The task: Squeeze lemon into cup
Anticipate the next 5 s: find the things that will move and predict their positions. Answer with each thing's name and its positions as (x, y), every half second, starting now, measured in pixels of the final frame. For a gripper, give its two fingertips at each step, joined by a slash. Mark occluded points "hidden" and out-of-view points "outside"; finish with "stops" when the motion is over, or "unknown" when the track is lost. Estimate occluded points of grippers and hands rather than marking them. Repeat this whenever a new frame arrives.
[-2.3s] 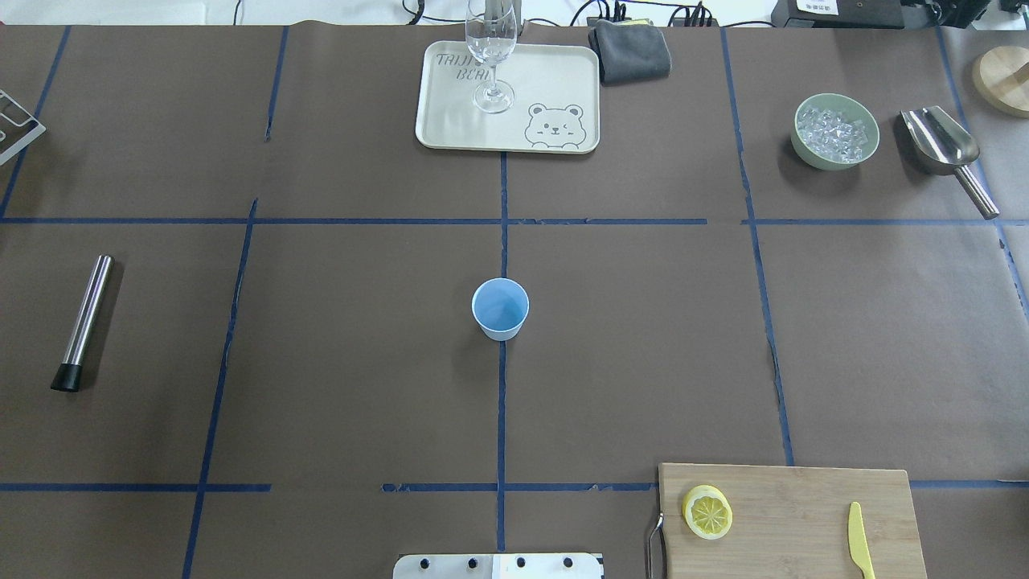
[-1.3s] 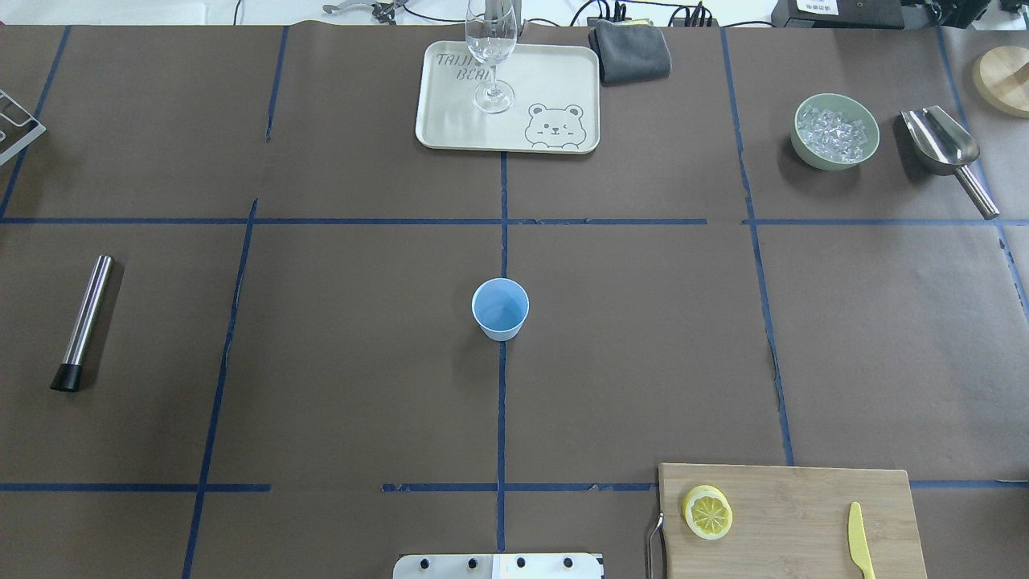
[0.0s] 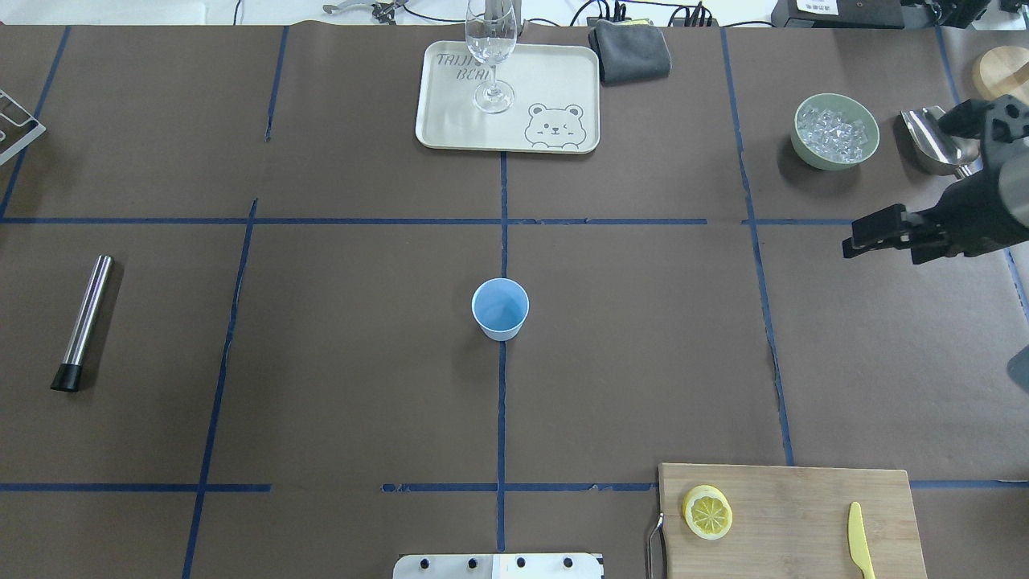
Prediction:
robot's right gripper: (823, 265)/(888, 271) (733, 353)/(800, 360) (692, 444)/(760, 450) (677, 492)/(743, 497) (677, 502)/(742, 506) (671, 511)/(736, 514) (669, 509)/(734, 512) (673, 508)/(735, 511) (681, 505)/(724, 507) (685, 497)/(725, 500) (694, 497)/(721, 499)

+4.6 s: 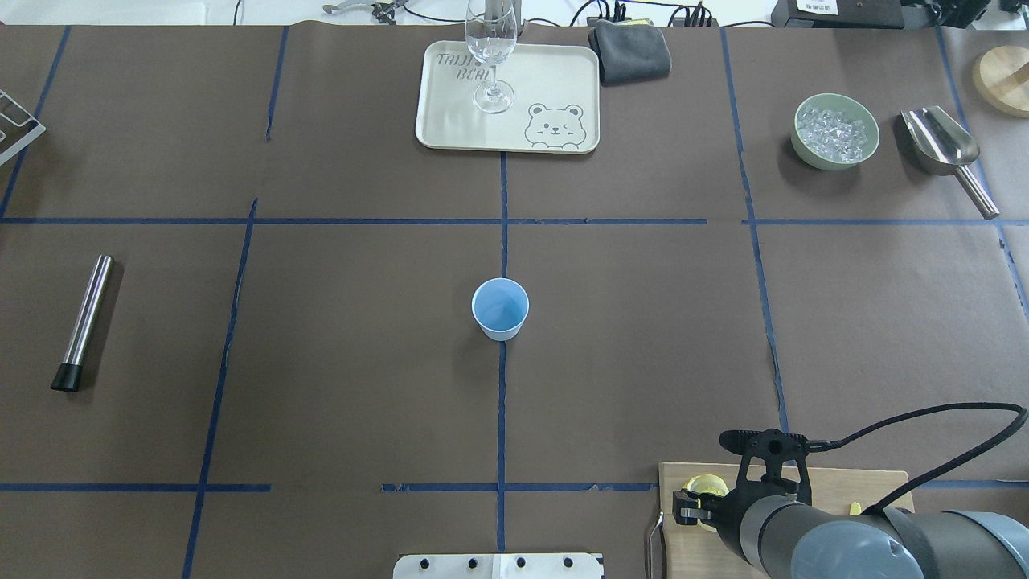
lemon slice: (707, 500) (710, 498) (714, 497) (717, 471) (682, 417) (616, 369) (572, 332) (531, 297) (500, 277) (490, 280) (495, 290)
lemon slice: (706, 502) (700, 500) (674, 502) stops
robot's left gripper: outside outside outside outside outside outside outside/(59, 233) (15, 231)/(73, 240) (14, 234)/(73, 243) (21, 239)/(78, 249) (21, 240)/(79, 249)
robot's right gripper: (685, 497)/(725, 500) (695, 498)/(721, 499) (699, 495)/(720, 497) (697, 471)/(724, 475) (661, 416)/(691, 424) (582, 356)/(617, 365) (536, 329)/(572, 339) (505, 290)/(540, 299) (476, 267)/(509, 275) (470, 276)/(505, 284) (477, 285)/(515, 294)

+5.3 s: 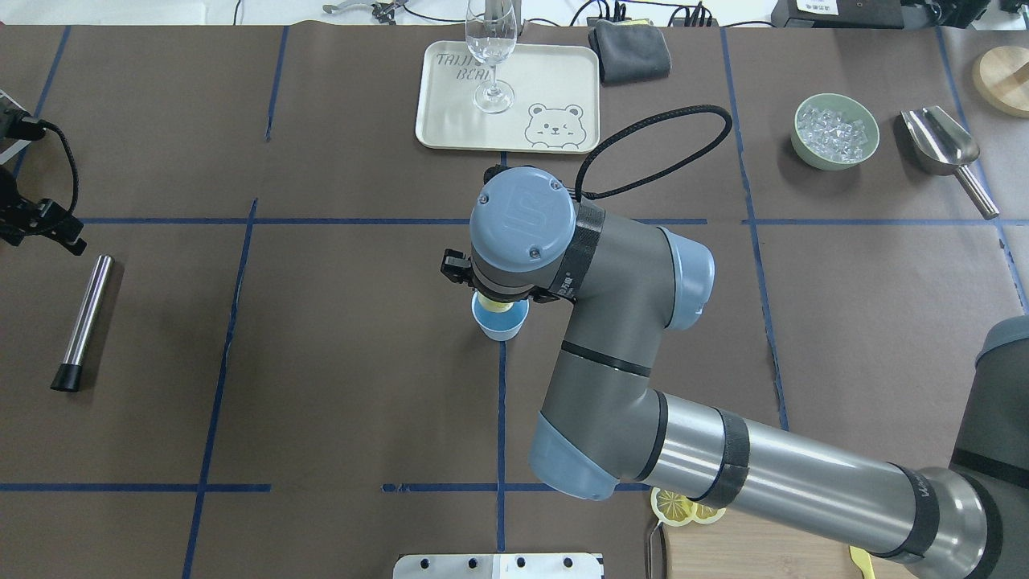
lemon slice: (497, 293) (500, 311) stops
steel muddler with black tip: (84, 323) (84, 323) (84, 323) (84, 323) (83, 323) (81, 323) (79, 322) (82, 290) (112, 240) (197, 169) (266, 146)
robot's left gripper: (21, 240)/(79, 249) (23, 240)/(80, 250) (55, 261)/(111, 268) (61, 272)/(116, 279) (63, 279)/(118, 286) (67, 283)/(120, 290) (88, 289)/(108, 292) (91, 260)/(108, 264) (102, 178)/(122, 184) (196, 128)/(217, 132) (252, 96)/(275, 96)
robot's right gripper: (476, 286)/(521, 296) (473, 283)/(536, 298) (529, 258)/(595, 268) (634, 213)/(703, 218) (683, 188)/(752, 190) (692, 181)/(761, 184) (694, 181)/(764, 184) (716, 170)/(787, 172) (782, 174)/(852, 167) (864, 186)/(933, 177) (954, 201)/(1021, 192)

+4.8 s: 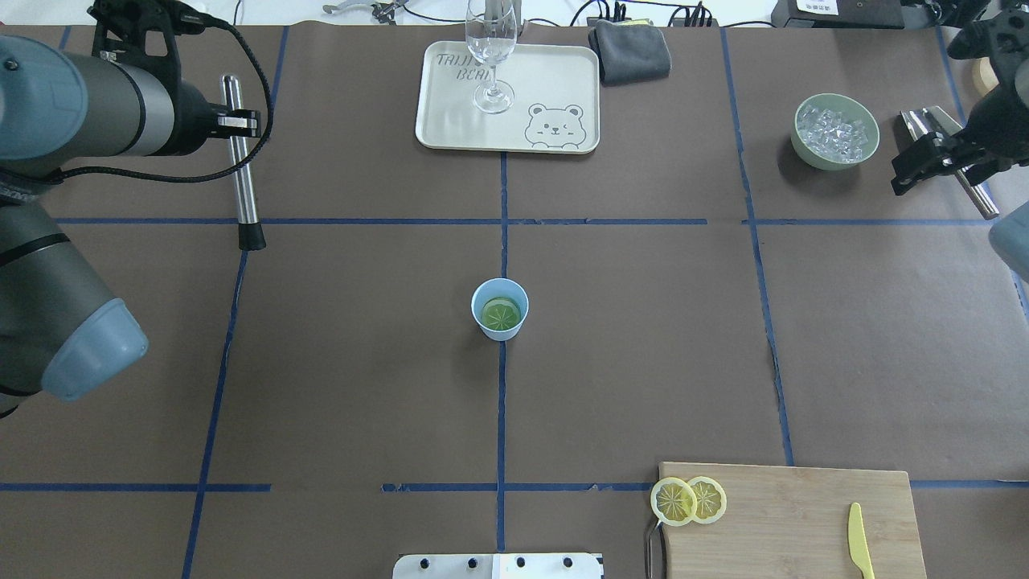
steel muddler with black tip: (243, 162) (313, 110) (360, 86) (405, 99) (452, 153) (493, 204) (498, 243) (500, 256) (500, 263) (500, 273) (500, 280)
robot's left gripper: (242, 108)/(264, 109) (286, 69)/(309, 67) (340, 29)/(361, 29) (381, 41)/(404, 47) (432, 116)/(456, 123) (487, 167)/(509, 176) (491, 205)/(513, 214) (491, 222)/(512, 232) (490, 232)/(510, 240) (491, 243)/(511, 252) (493, 252)/(512, 261)
robot's right gripper: (925, 195)/(993, 186) (999, 212)/outside outside outside outside outside stops

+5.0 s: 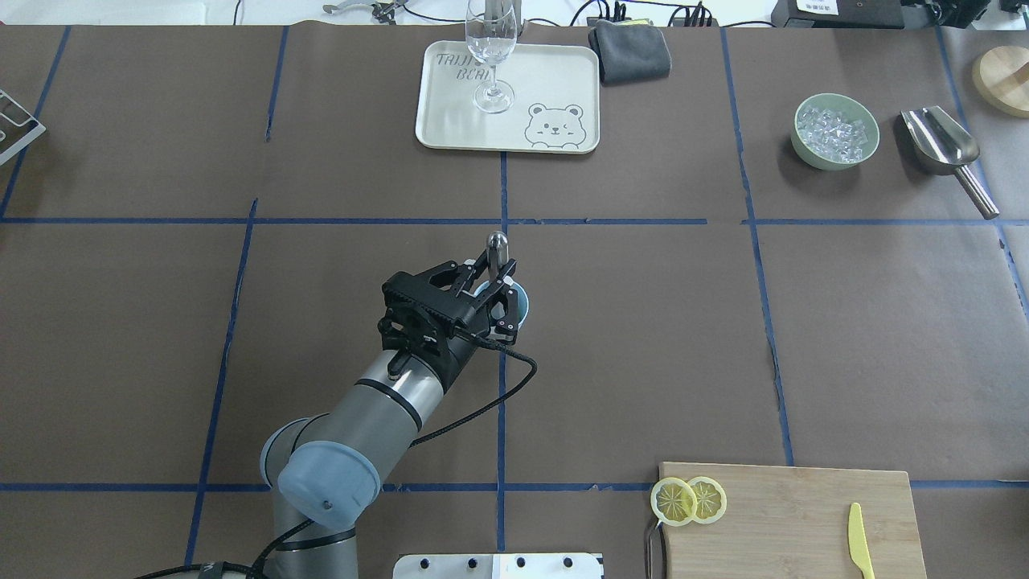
steel muddler with black tip: (500, 280) (502, 273) (504, 267) (486, 240) (460, 206) (434, 198) (408, 224) (366, 254) (293, 300) (223, 323) (177, 320)
robot's left gripper: (493, 252)/(512, 261) (493, 253)/(512, 262) (497, 239)/(517, 249) (500, 209)/(522, 221) (457, 153)/(480, 167) (395, 166)/(416, 181) (402, 184)/(422, 201) (374, 207)/(392, 222) (311, 244)/(331, 254) (234, 287)/(254, 294) (173, 273)/(195, 276)

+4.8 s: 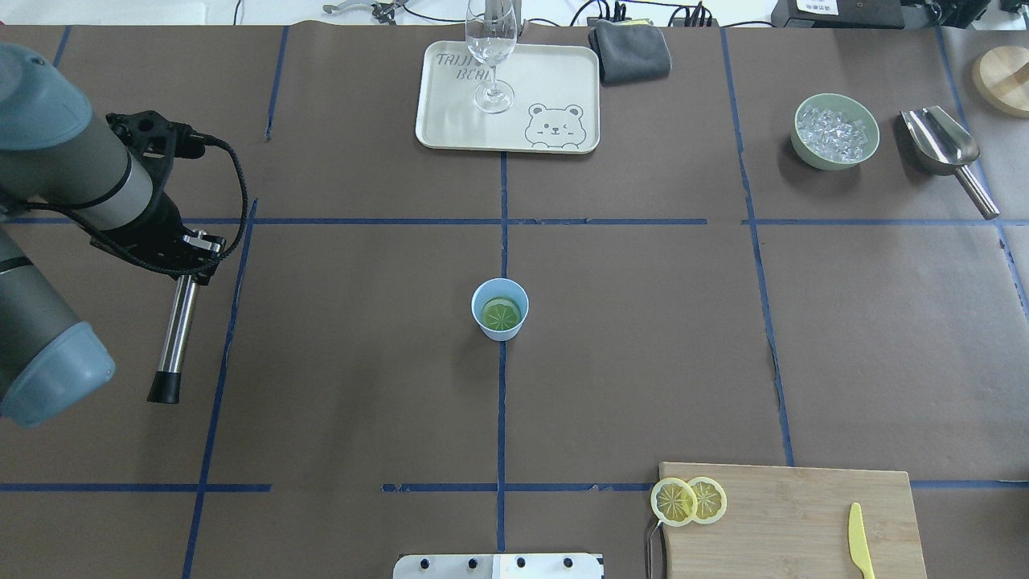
robot's left gripper: (189, 276)/(211, 279) (156, 281)/(177, 282) (150, 287)/(171, 289) (162, 284)/(182, 285) (165, 284)/(185, 286) (152, 285)/(190, 288) (139, 271)/(204, 277) (94, 203)/(161, 216) outside outside outside

